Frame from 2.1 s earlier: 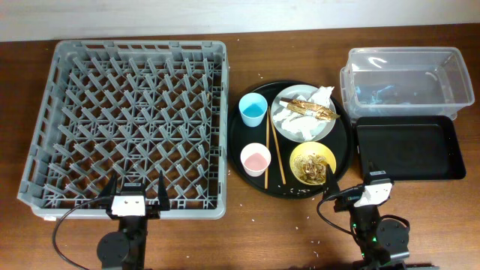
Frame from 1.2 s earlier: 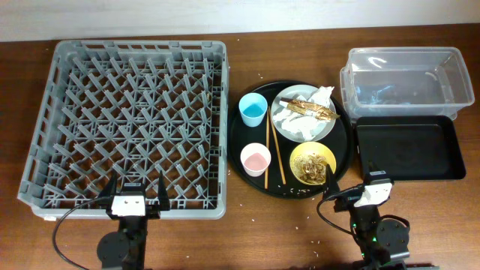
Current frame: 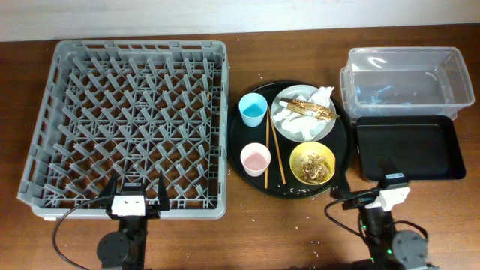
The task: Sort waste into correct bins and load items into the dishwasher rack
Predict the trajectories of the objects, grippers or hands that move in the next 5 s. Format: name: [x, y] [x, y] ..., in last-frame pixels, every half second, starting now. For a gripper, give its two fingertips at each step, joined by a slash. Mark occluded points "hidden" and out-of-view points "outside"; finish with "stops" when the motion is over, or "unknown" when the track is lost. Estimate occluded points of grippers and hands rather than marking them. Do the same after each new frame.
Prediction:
gold foil wrapper: [309, 109] [309, 109] [309, 109] [308, 111] [341, 84] [390, 48] [383, 76] stops
crumpled white napkin: [304, 115] [304, 115] [304, 115] [304, 118] [327, 102] [368, 79] [390, 97] stops
yellow bowl: [313, 163] [313, 163] [313, 163] [313, 163] [313, 163] [313, 163] [313, 163] [313, 163] [314, 164] [342, 145] [385, 131]
brown food scraps: [312, 168] [312, 168] [312, 168] [312, 168] [312, 168] [312, 168] [312, 168] [312, 168] [314, 169] [344, 150] [389, 150]
robot's right gripper: [338, 158]/[380, 153] [339, 137]/[386, 126] [284, 93]/[312, 94] [296, 100]/[318, 124] [303, 112]/[303, 112] [405, 70]/[405, 71] [373, 78]/[405, 95] [282, 152]/[301, 152] [285, 167]/[295, 165] [305, 133]/[305, 133] [386, 131]/[386, 131]

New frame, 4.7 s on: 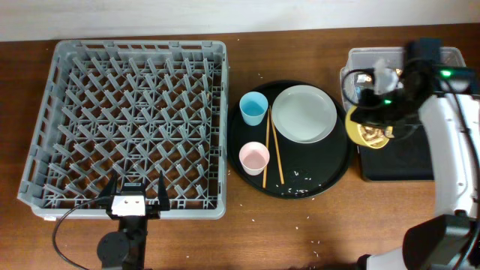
yellow bowl: [369, 125] [396, 135] [406, 131] [370, 142] [318, 158] stops
brown food scraps: [372, 130] [400, 164] stops
pink cup: [254, 158] [254, 158] [254, 158] [254, 158] [254, 158] [254, 158] [256, 124] [258, 89] [239, 90] [214, 92] [190, 73]
robot's left gripper: [117, 173]/[159, 172] [117, 173]/[159, 172] [117, 173]/[159, 172] [117, 173]/[159, 172] [117, 173]/[159, 172] [109, 166]/[153, 164] [121, 83]/[162, 87] [191, 91]/[206, 101] [225, 103]/[223, 111] [224, 102]/[222, 108] [190, 79]/[198, 76]
robot's right gripper: [351, 118]/[351, 118] [399, 129]/[399, 130] [431, 121]/[431, 121] [369, 126]/[369, 126] [294, 162]/[296, 162] [266, 128]/[287, 127] [261, 148]/[266, 148] [271, 97]/[271, 97] [236, 93]/[236, 93] [229, 98]/[234, 99] [292, 93]/[316, 99]

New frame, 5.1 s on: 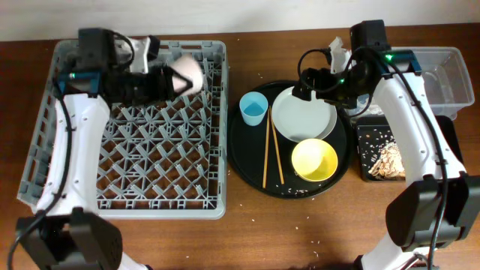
pink cup: [185, 75] [187, 150] [198, 162] [194, 163] [205, 169] stops
blue cup: [253, 108] [253, 108] [253, 108] [253, 108] [253, 108] [253, 108] [254, 74] [218, 77] [207, 78] [206, 99] [205, 125]
robot's left gripper: [176, 88]/[191, 83] [174, 155]/[197, 157] [186, 172]/[207, 174] [180, 174]/[204, 177] [184, 145]/[213, 147] [170, 79]/[200, 75] [187, 78]/[210, 71] [207, 84]/[213, 84] [207, 84]/[211, 85] [186, 108]/[209, 114] [184, 129]/[213, 136]
robot's right gripper: [294, 92]/[324, 98] [296, 96]/[326, 101] [296, 96]/[326, 101] [293, 97]/[323, 101] [287, 90]/[314, 93] [263, 103]/[275, 105] [268, 77]/[268, 77] [229, 72]/[229, 72] [211, 78]/[214, 79] [282, 83]/[311, 89] [299, 84]/[337, 88]

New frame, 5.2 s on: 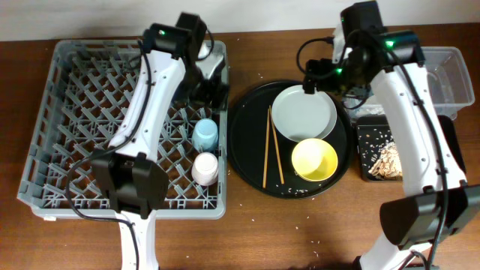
yellow bowl: [314, 160] [299, 142] [270, 108] [241, 75] [182, 37] [181, 54] [187, 57] [192, 59] [196, 67] [204, 78] [206, 81]
robot's left gripper: [195, 108]/[224, 114] [269, 113]/[290, 123] [293, 144]/[305, 151] [268, 101]/[268, 101] [140, 22]/[140, 22] [172, 59]/[172, 59] [177, 57]/[177, 57] [182, 55]/[182, 55] [184, 59]/[184, 59] [202, 70]/[217, 78] [262, 75]/[291, 83]
robot's right gripper: [304, 86]/[339, 90] [347, 86]/[383, 96] [347, 87]/[384, 97] [346, 92]/[386, 103] stops

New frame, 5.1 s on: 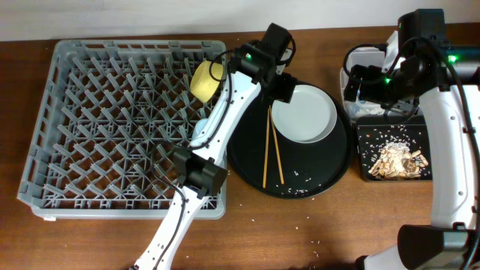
light grey plate: [304, 114] [304, 115] [304, 117] [232, 53] [163, 57] [164, 69] [166, 80] [167, 87] stops
robot's left gripper: [265, 87]/[292, 94] [275, 102]/[282, 104] [278, 104]/[278, 104] [159, 24]/[159, 24] [133, 37]/[133, 37] [148, 39]/[154, 42] [165, 47]/[177, 53] [228, 64]/[245, 70] [253, 127]/[267, 133] [263, 127]/[275, 136] [259, 139]/[269, 147]

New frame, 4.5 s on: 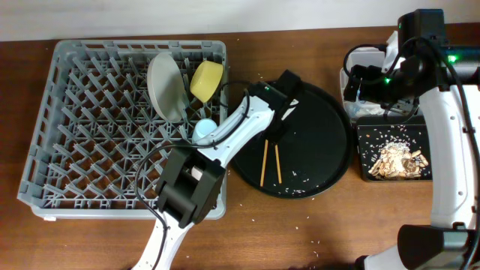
wooden chopstick: [265, 147] [264, 142] [263, 138] [217, 114] [179, 128] [178, 146] stops
wooden chopstick: [276, 144] [285, 148] [294, 151] [294, 151] [294, 151] [294, 151] [294, 151] [294, 151] [285, 142] [240, 108] [244, 86]
robot's left gripper: [263, 127]/[275, 136] [259, 139]/[269, 147] [264, 138]/[264, 138] [229, 82]/[229, 82] [173, 137]/[173, 137] [205, 91]/[221, 93] [288, 115]/[302, 120] [293, 132]/[305, 138] [298, 135]/[298, 135] [249, 81]/[249, 81] [176, 79]/[176, 79]

